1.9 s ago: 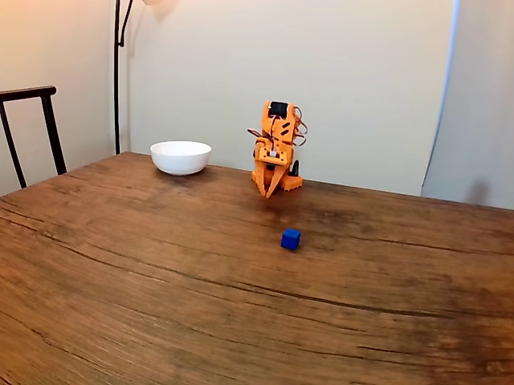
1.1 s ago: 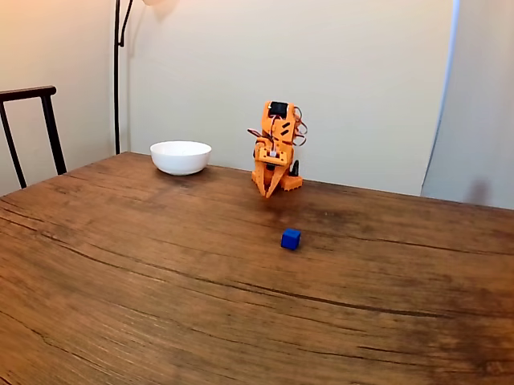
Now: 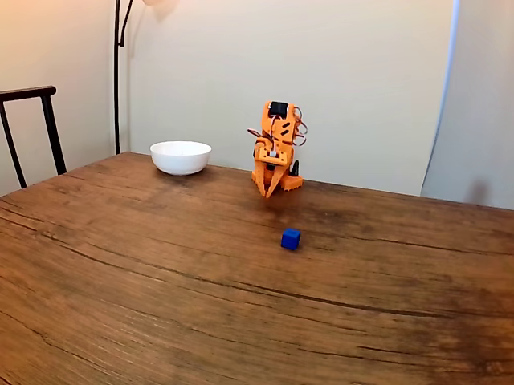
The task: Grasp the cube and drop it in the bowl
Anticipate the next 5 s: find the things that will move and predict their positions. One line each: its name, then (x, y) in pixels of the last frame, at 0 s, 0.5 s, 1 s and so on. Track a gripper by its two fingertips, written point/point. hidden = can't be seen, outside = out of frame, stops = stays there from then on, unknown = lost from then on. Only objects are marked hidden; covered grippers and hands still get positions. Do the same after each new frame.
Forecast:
gripper: (266, 191)/(266, 191) (266, 191)/(266, 191) (275, 190)/(275, 190) (284, 157)/(284, 157) (292, 125)/(292, 125) (293, 120)/(293, 120) (296, 137)/(296, 137) (314, 173)/(314, 173) (324, 202)/(313, 201) (320, 213)/(283, 210) (317, 222)/(276, 220)

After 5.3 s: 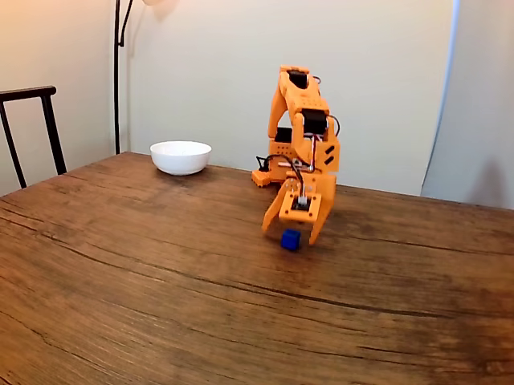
blue cube: (291, 239) (292, 239) (292, 240) (297, 241) (298, 241) (300, 243) stops
gripper: (318, 243)/(280, 243) (320, 248)/(282, 249) (318, 249)/(299, 250) (321, 247)/(306, 248) (318, 247)/(303, 248) (315, 246)/(310, 247) (319, 246)/(319, 246) (318, 223)/(277, 222) (318, 225)/(264, 222) (324, 234)/(272, 233) (325, 251)/(274, 252)

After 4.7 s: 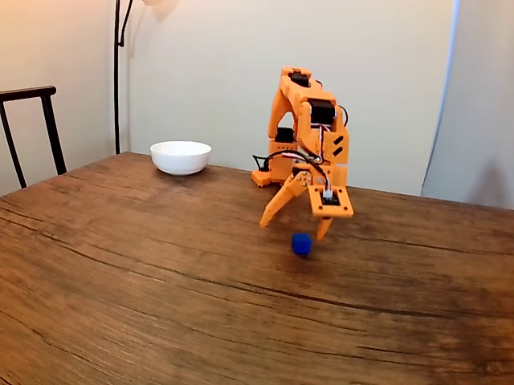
blue cube: (301, 244) (301, 244) (303, 244) (307, 244) (299, 229) (271, 193) (237, 150) (216, 131) (205, 128) (194, 127) (188, 140)
gripper: (326, 236)/(273, 235) (325, 253)/(276, 253) (322, 254)/(301, 254) (322, 253)/(310, 253) (314, 240)/(300, 239) (281, 193)/(268, 192) (231, 147)/(222, 146) (213, 120)/(210, 121) (200, 117)/(203, 119) (183, 118)/(188, 121) (179, 127)/(184, 131)

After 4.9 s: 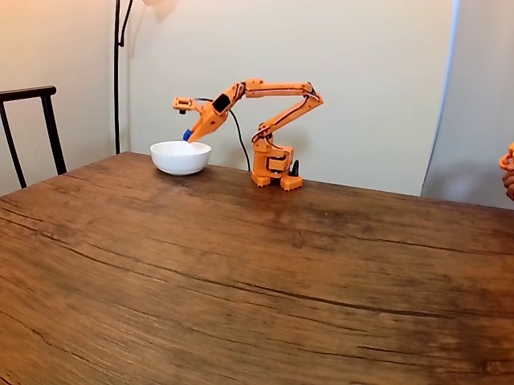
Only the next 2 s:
blue cube: (189, 136) (184, 156) hidden hidden hidden
gripper: (178, 127)/(183, 130) (178, 131)/(189, 137) (175, 125)/(176, 126) (196, 132)/(196, 132) (232, 138)/(232, 138)

